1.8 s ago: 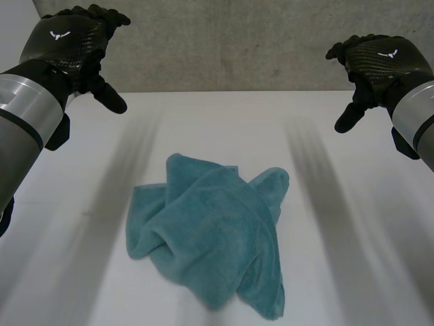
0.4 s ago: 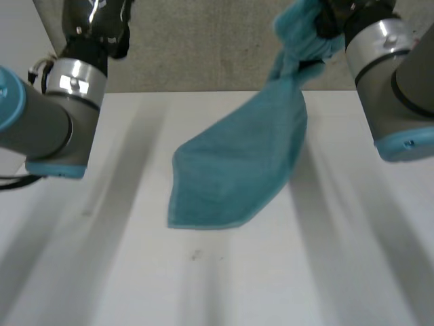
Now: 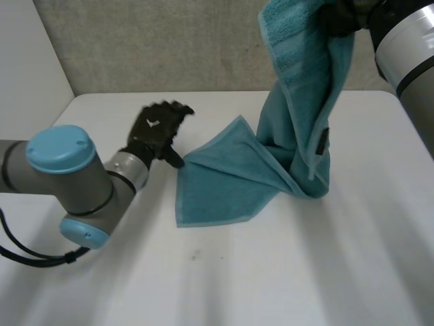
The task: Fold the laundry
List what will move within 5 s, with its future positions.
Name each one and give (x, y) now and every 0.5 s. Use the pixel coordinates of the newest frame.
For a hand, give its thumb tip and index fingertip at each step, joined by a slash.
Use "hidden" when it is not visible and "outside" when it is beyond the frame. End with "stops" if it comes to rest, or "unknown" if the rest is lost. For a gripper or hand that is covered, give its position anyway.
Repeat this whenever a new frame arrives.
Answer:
teal towel: (281, 129) (302, 115) (298, 129) (275, 157) (252, 185) (239, 204) (239, 206) (239, 206) (239, 206) (240, 207) (259, 195)
left robot hand: (181, 165)/(193, 112) (202, 168)/(217, 110) (244, 160)/(252, 121) (212, 169)/(224, 120) (179, 178)/(197, 118) (144, 185)/(165, 123) (114, 189)/(135, 135) (119, 197)/(139, 143) (119, 199)/(140, 145) (119, 200)/(139, 145) (133, 191)/(149, 142)
right robot hand: (327, 29)/(321, 10) outside (349, 26)/(330, 10) (341, 69)/(321, 34) (334, 112)/(312, 58) (306, 161)/(283, 105) (260, 206)/(234, 172) (256, 200)/(237, 181) (261, 202)/(240, 180) (259, 199)/(241, 185) (307, 168)/(293, 153)

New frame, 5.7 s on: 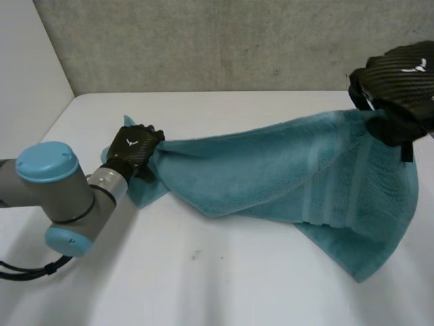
teal towel: (285, 179) (267, 135) (247, 87) (233, 91) (225, 141) (222, 167) (223, 168) (224, 170) (230, 155) (236, 169) (236, 187)
left robot hand: (151, 179)/(162, 138) outside outside outside (120, 210)/(130, 170) (116, 212)/(125, 174) (108, 217)/(117, 183) (100, 221)/(109, 192) (64, 164)/(74, 140) (62, 162)/(73, 140) (74, 196)/(88, 173)
right robot hand: (370, 127)/(363, 110) outside outside outside (372, 148)/(369, 134) (371, 152)/(368, 139) (370, 160)/(367, 147) (368, 168)/(366, 155) (392, 147)/(387, 133) (396, 158)/(381, 141) (393, 188)/(369, 167)

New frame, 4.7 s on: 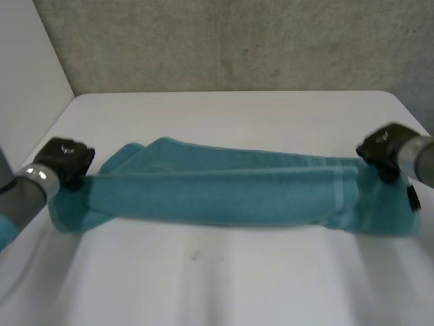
teal towel: (237, 190) (235, 184) (233, 178) (241, 196) (247, 189) (248, 186) (248, 186) (248, 185) (249, 185) stops
left robot hand: (77, 187)/(88, 166) (72, 204)/(87, 179) (68, 221)/(86, 191) (77, 213)/(97, 181) (114, 164)/(131, 126) (118, 168)/(132, 118) (110, 186)/(119, 125) (110, 190)/(120, 129) (109, 190)/(118, 129) (111, 193)/(120, 132) (111, 194)/(121, 132)
right robot hand: (388, 179)/(366, 160) (398, 196)/(372, 173) (408, 214)/(377, 185) (413, 212)/(385, 186) (386, 178)/(365, 144) (391, 191)/(374, 153) (407, 213)/(393, 183) (410, 207)/(401, 188) outside (410, 222)/(396, 191) (397, 211)/(386, 186)

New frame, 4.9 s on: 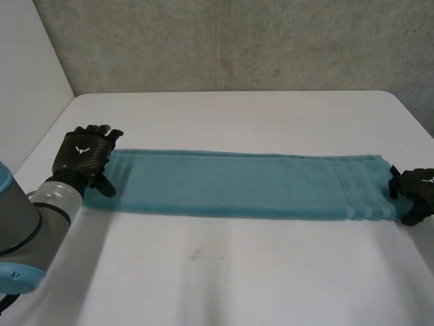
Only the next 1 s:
teal towel: (249, 185) (263, 186) (278, 187)
left robot hand: (112, 194)/(122, 133) (108, 192)/(118, 130) (104, 189)/(113, 127)
right robot hand: (405, 221)/(394, 196) (367, 168)/(355, 146) (328, 114)/(316, 95)

